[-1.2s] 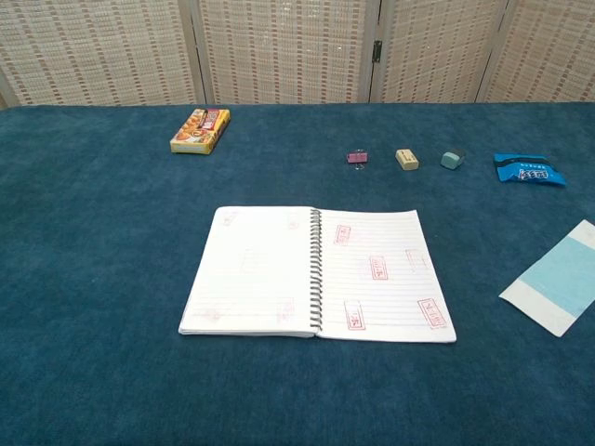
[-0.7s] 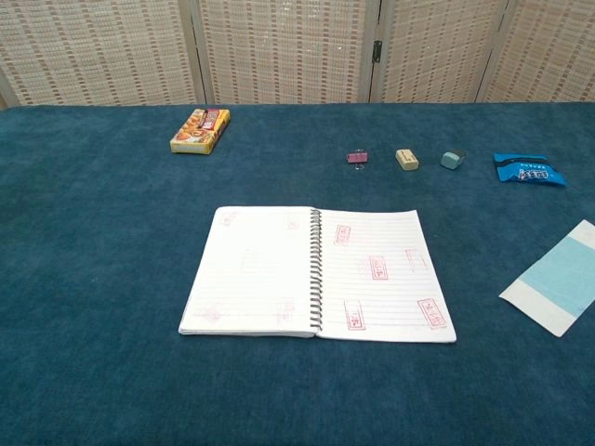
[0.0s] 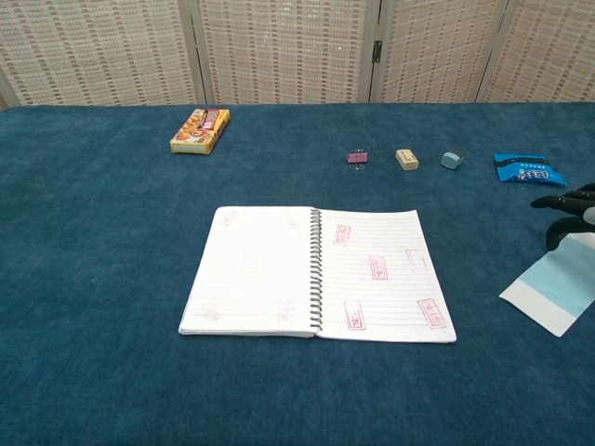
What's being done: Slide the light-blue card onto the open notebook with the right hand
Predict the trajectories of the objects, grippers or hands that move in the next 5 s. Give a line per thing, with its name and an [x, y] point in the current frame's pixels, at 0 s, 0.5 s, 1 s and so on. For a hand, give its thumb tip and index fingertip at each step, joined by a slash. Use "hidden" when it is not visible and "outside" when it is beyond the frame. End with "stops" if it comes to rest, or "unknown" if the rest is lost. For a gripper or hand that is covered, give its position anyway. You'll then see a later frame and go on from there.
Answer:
light-blue bookmark card: [571, 276] [572, 276] [561, 262] [497, 237] [392, 232] [364, 262] [355, 271] [352, 272] [353, 272] [349, 271] [346, 271]
right robot hand: [593, 277]/[550, 249] [593, 287]/[542, 257] [582, 281]/[533, 245] [519, 256]/[471, 218] [417, 237]/[367, 209] [390, 260]/[337, 240] [380, 266]/[327, 251] [376, 269]/[324, 254] [377, 268]/[323, 252] [375, 270]/[313, 250] [389, 249]/[310, 208]

